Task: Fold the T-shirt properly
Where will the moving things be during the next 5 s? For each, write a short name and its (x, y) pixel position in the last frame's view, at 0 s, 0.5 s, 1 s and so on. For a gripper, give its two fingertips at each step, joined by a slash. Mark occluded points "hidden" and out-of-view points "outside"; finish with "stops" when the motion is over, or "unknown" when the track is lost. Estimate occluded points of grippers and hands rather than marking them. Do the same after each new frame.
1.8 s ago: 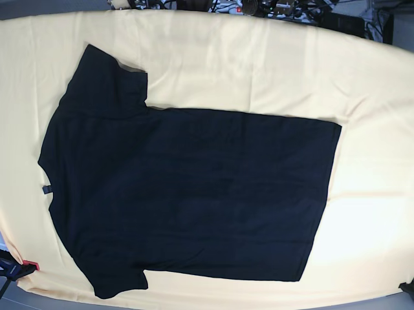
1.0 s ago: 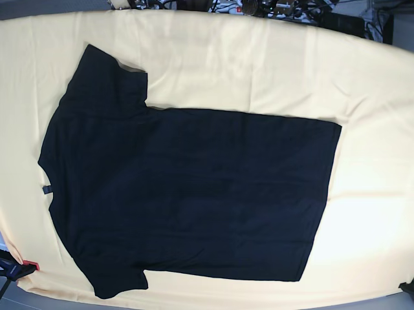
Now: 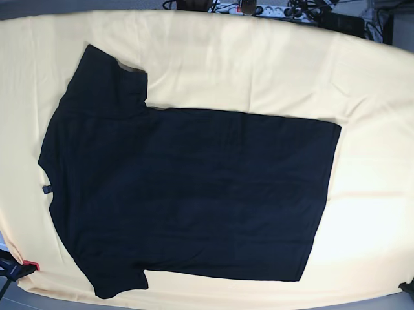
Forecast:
robot's left gripper: outside (296, 6)/(296, 5) (313, 69)/(312, 69) (309, 96)/(308, 95) (294, 140)/(290, 116) (315, 164)/(312, 139) (333, 158)/(330, 133) (323, 145)/(321, 121) (315, 141)/(315, 140) stops
robot's right gripper: outside outside (89, 35)/(87, 36) (128, 81)/(127, 82) (129, 77)/(128, 79) (127, 78)/(126, 79) (127, 78)/(126, 79) (127, 78)/(126, 79) (132, 70)/(117, 83) (124, 59)/(109, 72) (94, 73)/(93, 73)

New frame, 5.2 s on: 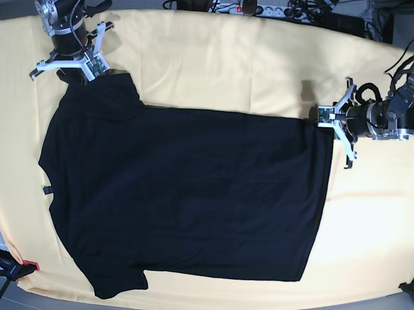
dark navy T-shirt: (177, 184) (178, 181) (178, 181) (178, 181) (177, 173) (176, 155) (176, 134) (174, 139) (173, 149) (172, 158) (171, 161)
robot's left gripper: (309, 129)/(309, 128) (316, 118)/(316, 117) (317, 118)/(318, 118) (317, 118)/(318, 118) (317, 118)/(317, 117) (323, 89)/(323, 88) (328, 50)/(328, 49) (310, 98)/(310, 97) (308, 135)/(308, 134) (311, 159)/(311, 158) (310, 160)/(304, 135)
robot's right gripper: (85, 79)/(84, 80) (83, 46)/(81, 47) (112, 71)/(92, 87) (97, 85)/(95, 87) (95, 73)/(93, 74) (80, 34)/(78, 36) (77, 9)/(75, 11) (76, 72)/(74, 73) (83, 109)/(81, 111) (77, 122)/(75, 124) (86, 134)/(60, 152)

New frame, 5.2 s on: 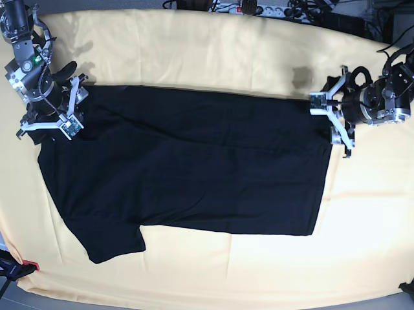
dark navy T-shirt: (171, 161) (171, 161) (171, 161) (171, 163) (170, 162) (171, 146) (171, 125) (170, 108) stops
robot's left gripper: (309, 136)/(307, 109) (313, 111)/(315, 84) (321, 128)/(319, 102) (313, 132)/(311, 125) (306, 137)/(306, 135) (318, 108)/(318, 106) (323, 71)/(323, 68) (324, 46)/(324, 44) (326, 57)/(329, 31) (330, 72)/(333, 45) (342, 135)/(333, 110)
robot's right gripper: (85, 120)/(61, 141) (97, 77)/(77, 101) (94, 83)/(78, 101) (79, 97)/(74, 102) (74, 99)/(72, 101) (71, 70)/(69, 72) (68, 41)/(66, 43) (67, 29)/(65, 31) (68, 33)/(50, 54) (50, 41)/(31, 60) (47, 102)/(24, 117)

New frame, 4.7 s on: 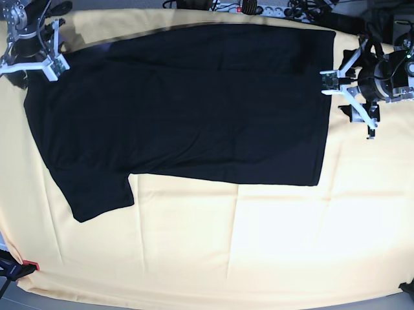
dark navy T-shirt: (170, 108) (169, 106) (169, 105) (169, 105) (169, 105) (169, 105) (169, 105) (171, 108) (178, 120) (180, 121) (183, 117)
robot's left gripper: (333, 105)/(330, 78) (340, 151)/(327, 129) (354, 175)/(336, 171) (324, 189)/(310, 189) (296, 177)/(296, 177) (297, 177)/(297, 177) (297, 177)/(297, 177) (294, 183)/(293, 182) (300, 217)/(300, 216) (301, 197)/(301, 197) (309, 199)/(309, 199)
robot's right gripper: (47, 64)/(26, 81) (49, 122)/(25, 137) (41, 143)/(19, 154) (43, 142)/(21, 153) (56, 146)/(33, 156) (67, 182)/(48, 184) (75, 181)/(60, 180) (74, 188)/(73, 188) (67, 208)/(66, 209) (70, 183)/(68, 184) (52, 168)/(50, 168)

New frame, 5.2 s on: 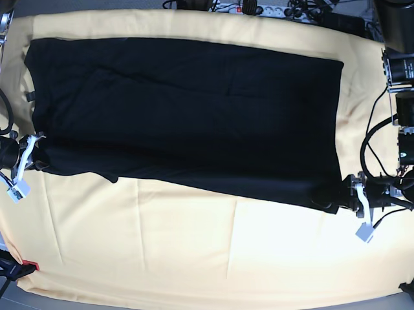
dark navy T-shirt: (184, 116) (178, 100) (177, 96) (177, 96) (177, 96) (176, 96) (177, 96) (179, 94) stops
robot's left gripper: (311, 201)/(311, 201) (294, 142)/(293, 142) (315, 137)/(314, 136) (314, 109)/(305, 94) (312, 99)/(304, 84) (312, 99)/(304, 84) (312, 99)/(304, 84) (312, 99)/(304, 84) (315, 101)/(306, 86) (338, 116)/(329, 101) (373, 132)/(359, 126)
robot's right gripper: (51, 166)/(50, 167) (51, 163)/(50, 164) (52, 143)/(51, 144) (60, 149)/(40, 162) (73, 162)/(50, 167) (77, 162)/(76, 162) (95, 156)/(94, 157) (91, 114)/(90, 116) (78, 97)/(77, 98) (69, 114)/(58, 129) (80, 104)/(79, 104)

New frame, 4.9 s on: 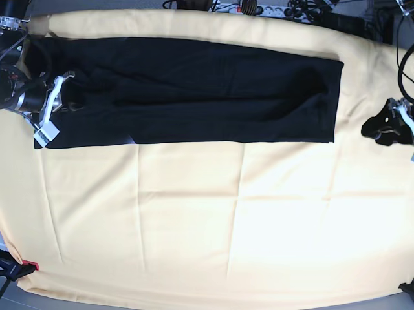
dark navy T-shirt: (180, 94) (180, 94) (180, 94) (182, 92) (223, 101) (204, 99) (187, 98) (180, 98) stops
robot's left gripper: (373, 144)/(360, 137) (360, 123)/(346, 120) (312, 113)/(298, 107) (303, 108)/(302, 107) (354, 122)/(352, 122) (320, 115)/(318, 115) (254, 119)/(253, 117) (244, 131)/(235, 120) (233, 122)/(223, 106) (281, 144)/(271, 131) (286, 129)/(286, 129)
robot's right gripper: (85, 106)/(84, 107) (77, 95)/(76, 96) (77, 95)/(76, 96) (83, 97)/(76, 102) (97, 116)/(81, 128) (110, 109)/(94, 119) (116, 108)/(99, 118) stops

